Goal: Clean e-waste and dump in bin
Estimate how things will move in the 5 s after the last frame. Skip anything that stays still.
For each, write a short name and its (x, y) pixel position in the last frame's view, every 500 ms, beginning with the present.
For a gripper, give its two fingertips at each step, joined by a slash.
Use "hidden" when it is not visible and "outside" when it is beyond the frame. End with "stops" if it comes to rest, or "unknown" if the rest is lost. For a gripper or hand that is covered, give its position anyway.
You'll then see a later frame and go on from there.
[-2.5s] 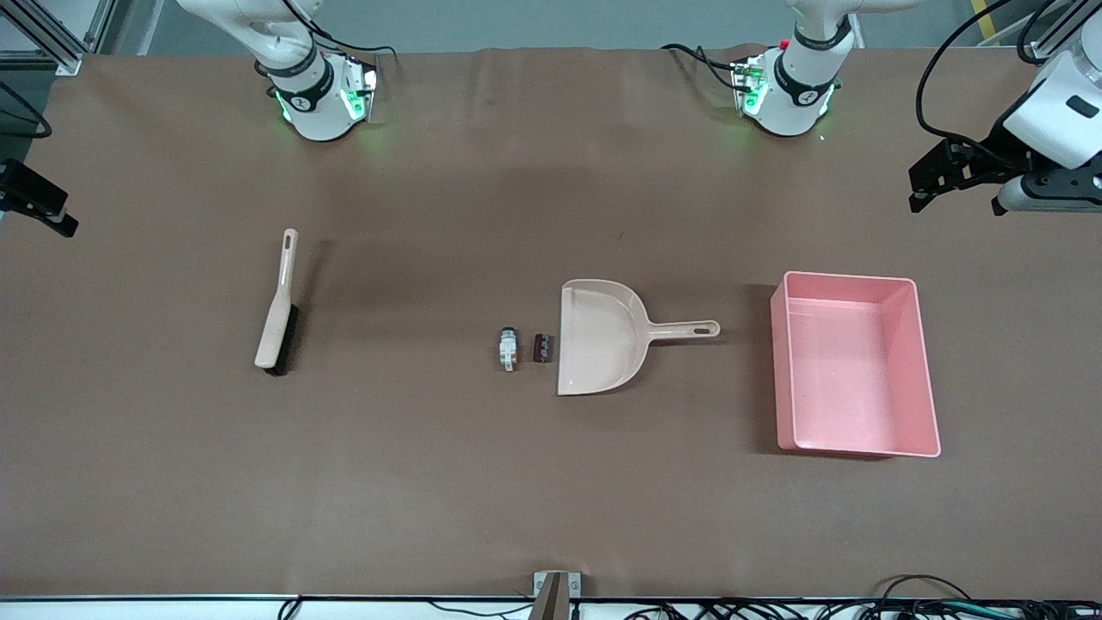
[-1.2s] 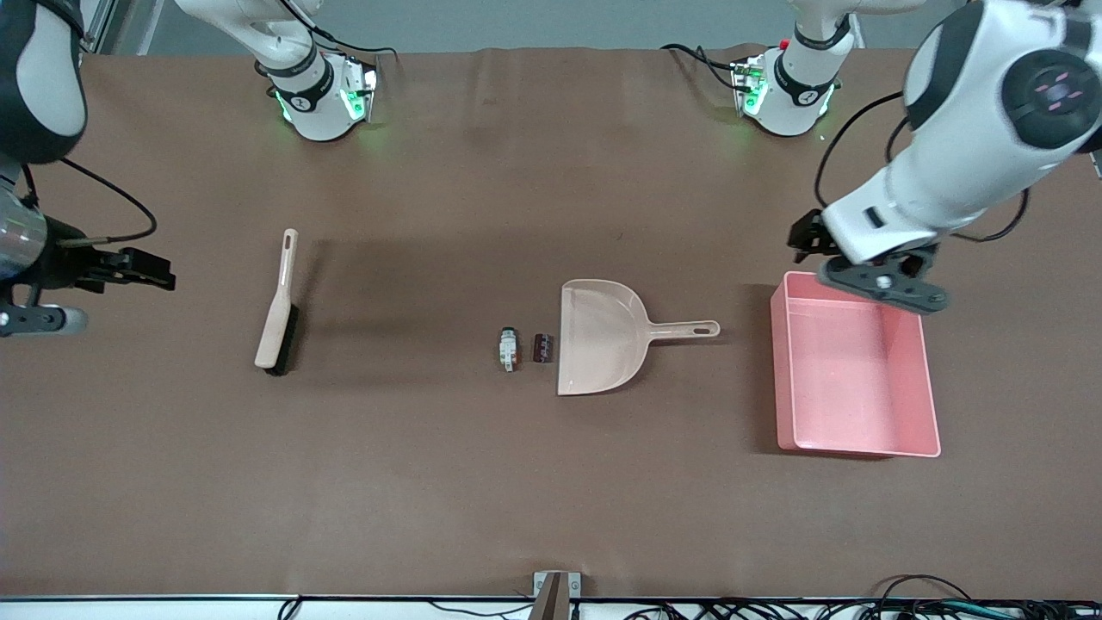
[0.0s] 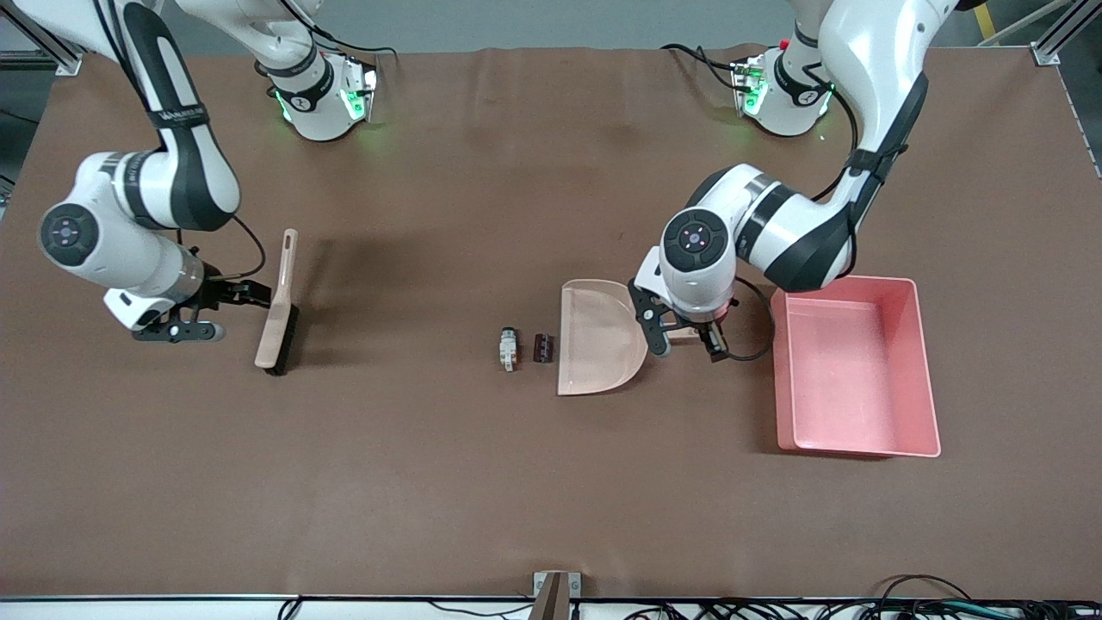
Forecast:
beige hand brush: (279, 308) (279, 308) (279, 308) (279, 308) (281, 308) (298, 305) (357, 302) (423, 300) (449, 306) (469, 312) (488, 309)
robot's left gripper: (695, 309)/(712, 349) (669, 314)/(675, 348) (662, 315)/(666, 347) (662, 312)/(664, 343) (660, 313)/(661, 340) (660, 318)/(660, 344) (659, 323)/(660, 344) (661, 328)/(661, 345) (661, 329)/(661, 345) (661, 326)/(661, 342) (661, 319)/(661, 335)
robot's right gripper: (218, 305)/(266, 304) (239, 309)/(285, 310) (257, 315)/(300, 317) (261, 316)/(295, 317) (269, 317)/(289, 318) (286, 314)/(307, 313) (348, 311)/(369, 309) (413, 306)/(433, 307) (442, 323)/(463, 324) (459, 321)/(479, 322) (479, 316)/(499, 317)

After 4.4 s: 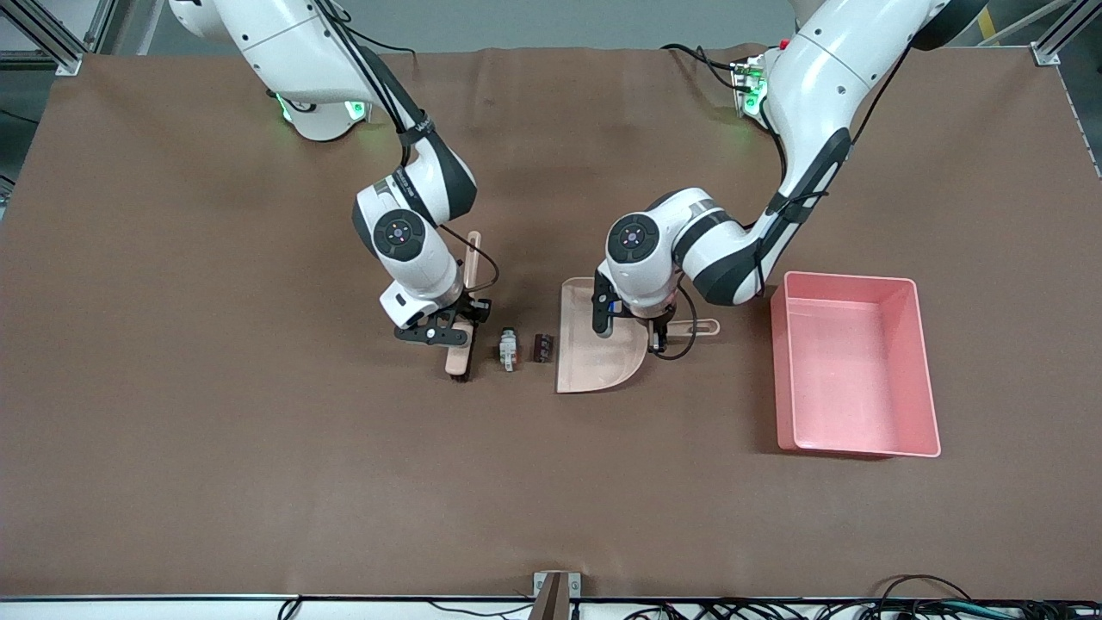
beige hand brush: (465, 312) (481, 311) (504, 302) (523, 296) (548, 292) (568, 285) (557, 284) (498, 295) (406, 315) (328, 313) (267, 317)
beige dustpan: (615, 334) (616, 331) (615, 329) (613, 329) (612, 328) (611, 327) (611, 328) (602, 333) (597, 343) (603, 373) (680, 434)
grey and green electronic part: (508, 348) (508, 350) (516, 348) (537, 344) (563, 342) (585, 338) (595, 335) (585, 340) (579, 350) (590, 375) (670, 433)
black capacitor: (542, 348) (542, 348) (542, 348) (551, 348) (590, 352) (614, 355) (619, 356) (611, 361) (607, 370) (621, 400) (708, 450)
robot's left gripper: (660, 327)/(661, 342) (663, 322)/(663, 337) (661, 319)/(661, 334) (658, 319)/(659, 335) (657, 319)/(658, 334) (656, 317)/(656, 332) (656, 318)/(656, 334) (648, 324)/(648, 340) (641, 333)/(642, 348) (650, 354)/(653, 370) (730, 401)/(739, 418)
robot's right gripper: (455, 321)/(475, 323) (471, 319)/(490, 321) (493, 311)/(513, 312) (514, 306)/(533, 306) (537, 298)/(557, 297) (557, 289)/(577, 286) (551, 286)/(571, 284) (488, 307)/(510, 306) (391, 328)/(413, 330) (317, 323)/(339, 326) (254, 327)/(275, 329)

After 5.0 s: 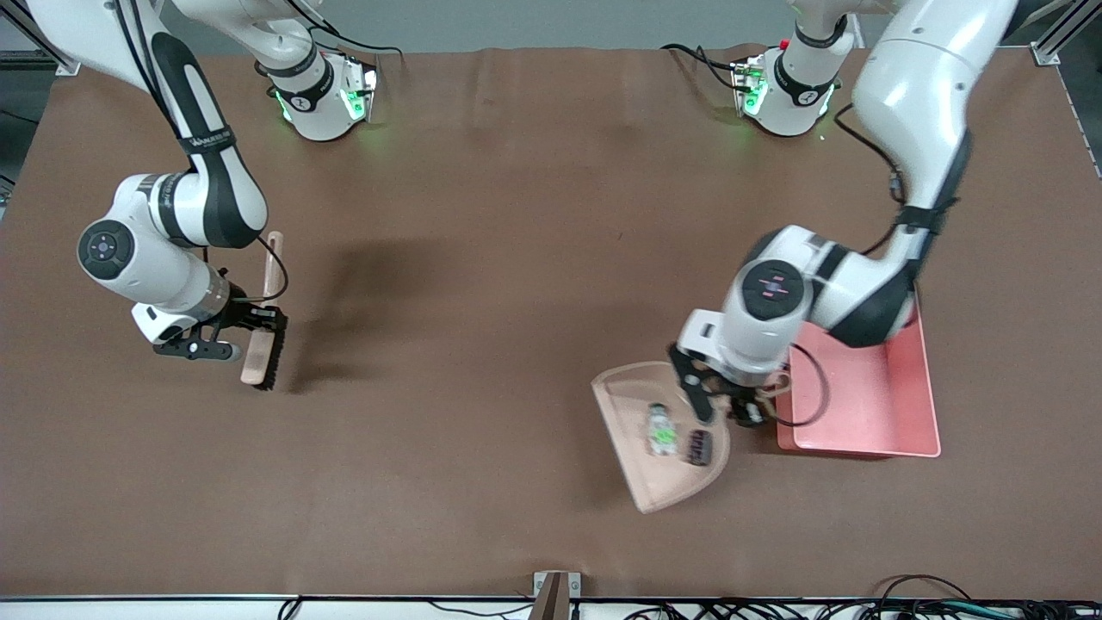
beige dustpan: (672, 431) (825, 486) (863, 462) (902, 437) (934, 405) (943, 352) (954, 359) (962, 373) (964, 387) (918, 413) (774, 386)
grey and green electronic part: (661, 431) (811, 477) (852, 447) (892, 416) (927, 380) (941, 332) (903, 340) (850, 352) (799, 355) stops
black capacitor: (699, 448) (859, 491) (893, 462) (928, 433) (957, 400) (966, 353) (931, 350) (882, 350) (829, 351) stops
robot's left gripper: (722, 398)/(730, 415) (874, 434)/(892, 451) (972, 431)/(994, 447) (1025, 410)/(1043, 429) (996, 387)/(1004, 407) (1017, 343)/(1021, 363) (1026, 346)/(1031, 366) (1034, 356)/(1039, 376) (1052, 373)/(1058, 393) (992, 397)/(1000, 419) (795, 383)/(798, 402)
robot's right gripper: (257, 327)/(278, 328) (259, 327)/(280, 327) (263, 325)/(282, 325) (264, 323)/(284, 324) (244, 325)/(288, 324) (200, 318)/(251, 314) (135, 279)/(194, 273) (57, 230)/(128, 224) (18, 264)/(98, 260) (33, 256)/(110, 251) (28, 247)/(104, 241)

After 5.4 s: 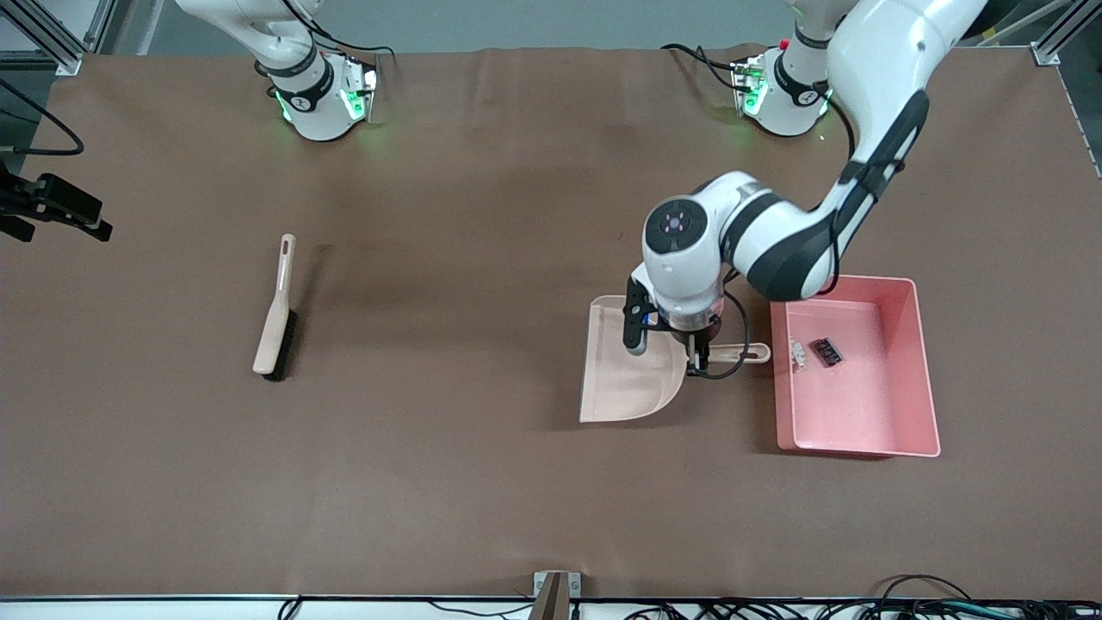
beige dustpan: (644, 358) (623, 344) (608, 334) stops
robot's left gripper: (702, 353)/(702, 370) (671, 335)/(672, 351) (654, 324)/(655, 340) (652, 326)/(652, 342) (648, 322)/(649, 347) (635, 300)/(659, 341) (730, 337)/(790, 362) (926, 336)/(1002, 342) (946, 272)/(1027, 271) (917, 233)/(994, 232) (907, 201)/(981, 198)

